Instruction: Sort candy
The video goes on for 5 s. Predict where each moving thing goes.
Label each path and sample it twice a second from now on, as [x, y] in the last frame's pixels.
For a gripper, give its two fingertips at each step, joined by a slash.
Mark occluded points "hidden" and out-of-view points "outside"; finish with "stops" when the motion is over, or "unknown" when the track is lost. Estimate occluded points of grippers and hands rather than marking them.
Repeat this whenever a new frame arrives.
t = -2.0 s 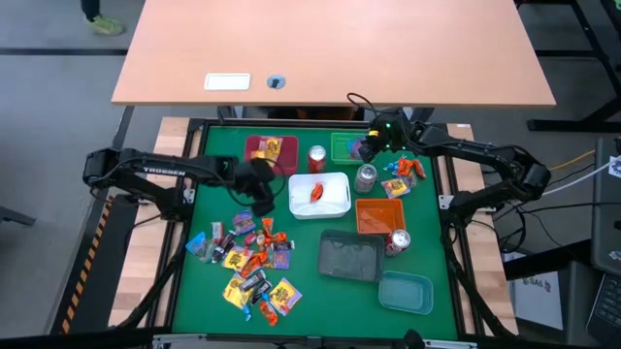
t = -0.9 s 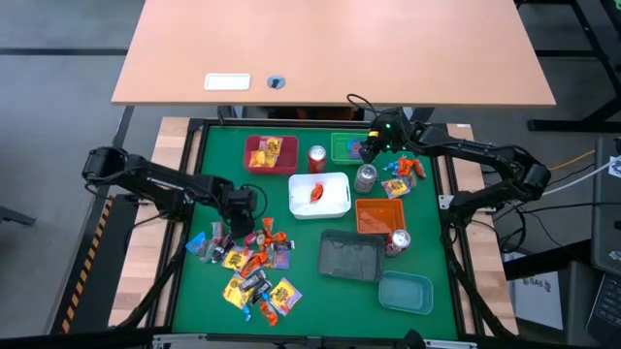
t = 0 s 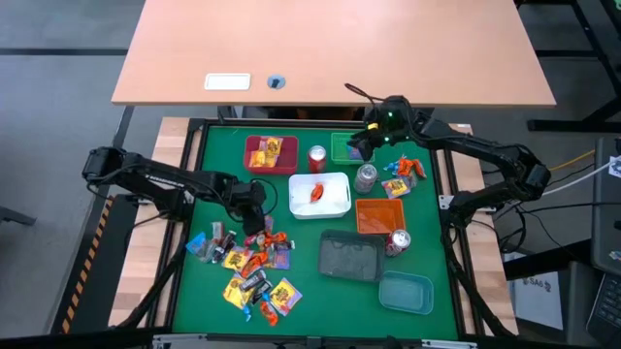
purple candy packet: [260, 220] [285, 197] [302, 180] [308, 171] [311, 166] [312, 166] [316, 163] [336, 148] [353, 143] [356, 144] [352, 147]
robot's left gripper: [261, 215]/[261, 215] [284, 191]/[284, 191] [301, 173]/[301, 173] [305, 167]/[305, 167] [308, 164]/[308, 164] [309, 164]/[309, 164] [307, 162]/[309, 167] [304, 165]/[308, 172] [303, 166]/[306, 174] [295, 189]/[297, 196] [279, 208]/[282, 215]
robot's right gripper: [347, 143]/[351, 138] [337, 161]/[338, 155] [323, 171]/[325, 162] [317, 174]/[319, 165] [317, 168]/[320, 159] [318, 164]/[318, 163] [318, 165]/[318, 165] [344, 144]/[344, 144] [363, 138]/[363, 138] stops

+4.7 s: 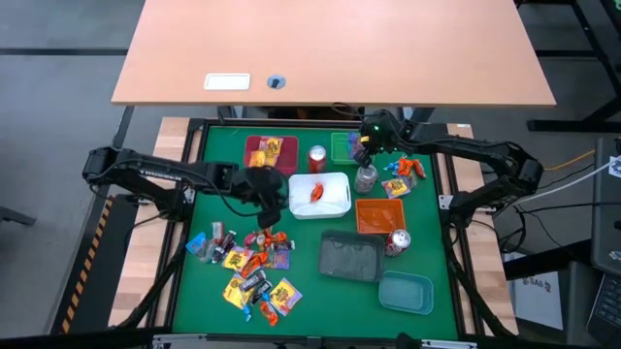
purple candy packet: [356, 144] [349, 149] [343, 152] stops
orange wrapped candy: [268, 228] hidden hidden hidden hidden hidden hidden hidden [307, 199] stops
robot's left gripper: [285, 200]/[287, 207] [278, 212]/[281, 218] [268, 222]/[273, 227] [266, 228]/[272, 232] [266, 227]/[272, 231] [268, 228]/[271, 229] [272, 228]/[274, 229] [288, 216]/[290, 217] [307, 189]/[309, 192] stops
robot's right gripper: [362, 141]/[362, 141] [360, 144]/[364, 139] [360, 144]/[364, 139] [360, 144]/[364, 139] [360, 144]/[364, 139] [370, 144]/[375, 138] [386, 147]/[391, 141] [396, 155]/[400, 148] [399, 158]/[404, 152] [405, 152]/[412, 145] [415, 154]/[428, 146]

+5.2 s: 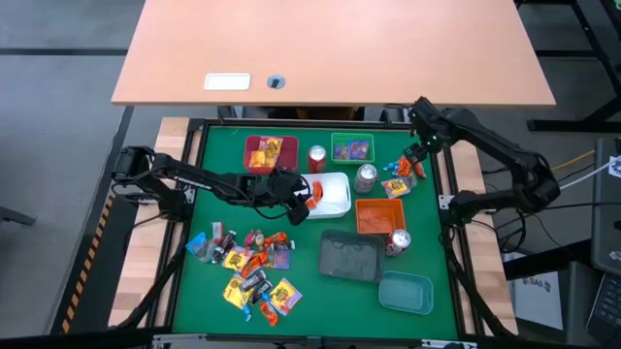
orange wrapped candy: [418, 169] [418, 169] [418, 169] [418, 169] [420, 169] [421, 169] [422, 163] [416, 159] [383, 167] [344, 178] [324, 190]
robot's left gripper: [308, 188]/[312, 195] [308, 188]/[312, 195] [308, 188]/[312, 195] [308, 188]/[312, 195] [308, 188]/[312, 195] [308, 188]/[312, 195] [307, 184]/[311, 191] [306, 178]/[310, 185] [296, 193]/[299, 200] [286, 232]/[286, 241] [279, 247]/[279, 256]
robot's right gripper: [419, 155]/[432, 148] [417, 165]/[429, 158] [414, 173]/[425, 166] [415, 173]/[425, 166] [418, 171]/[422, 168] [423, 174]/[426, 171] [422, 168]/[425, 165] [416, 156]/[419, 154] [377, 157]/[379, 154] [333, 178]/[334, 174] [322, 196]/[322, 192]

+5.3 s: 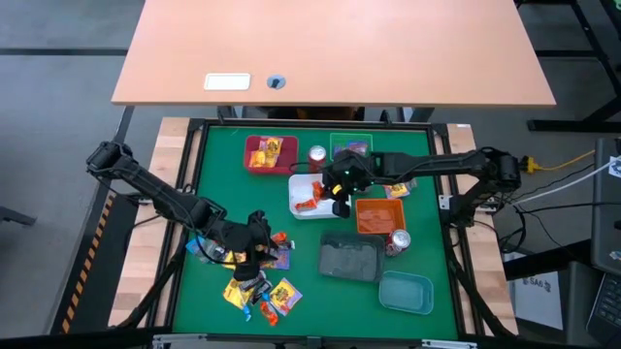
orange wrapped candy: [323, 195] [317, 203] [312, 209] stops
dark brown chocolate bar: [282, 245] [282, 245] [282, 245] [282, 245] hidden hidden hidden [324, 236] [336, 245] [352, 258] [358, 262]
robot's left gripper: [278, 249]/[277, 259] [279, 249]/[278, 259] [284, 248]/[284, 257] [286, 243]/[287, 252] [289, 239]/[290, 248] [289, 243]/[290, 246] [297, 242]/[298, 244] [315, 235]/[315, 238] [332, 237]/[333, 241] [332, 246]/[332, 255] [302, 273]/[302, 282]
robot's right gripper: [321, 197]/[322, 193] [322, 199]/[322, 191] [323, 202]/[324, 188] [332, 213]/[331, 198] [353, 203]/[353, 187] [375, 196]/[379, 181] [380, 195]/[385, 180] stops

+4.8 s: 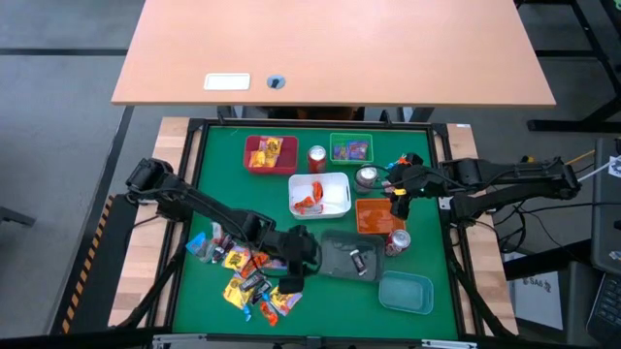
yellow and purple candy packet: [284, 296] [284, 296] [284, 296] [286, 296] [289, 262] [292, 229] hidden [279, 153] [281, 159] stops
robot's left gripper: [315, 266]/[314, 274] [285, 282]/[285, 290] [288, 289]/[287, 297] [288, 290]/[288, 295] [292, 283]/[292, 283] [294, 220]/[294, 220] [277, 151]/[277, 151] [269, 140]/[273, 145] [278, 161]/[281, 168] [279, 209]/[280, 216] [277, 229]/[279, 236]

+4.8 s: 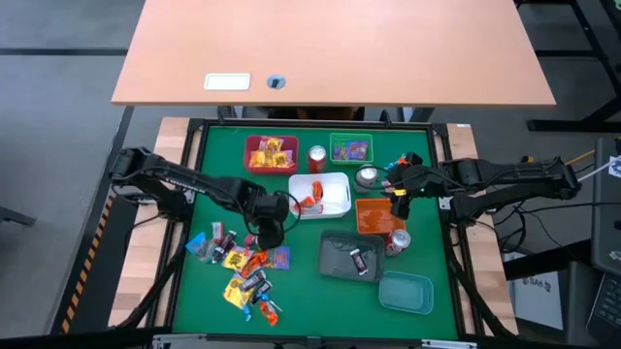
orange wrapped candy: hidden [274, 238] [281, 238] [288, 238] [295, 238] [318, 194] [322, 187] [328, 185] stops
robot's left gripper: [274, 223]/[276, 230] [273, 235]/[275, 241] [268, 239]/[269, 246] [271, 240]/[271, 242] [290, 240]/[290, 241] [312, 196]/[313, 198] [311, 181]/[313, 186] stops
robot's right gripper: [381, 193]/[386, 179] [381, 193]/[386, 179] [381, 193]/[386, 179] [381, 193]/[385, 179] [381, 188]/[387, 173] [383, 178]/[390, 164] [391, 156]/[401, 144] [393, 141]/[403, 131] [395, 155]/[402, 146] [396, 166]/[400, 155] [394, 168]/[396, 157]

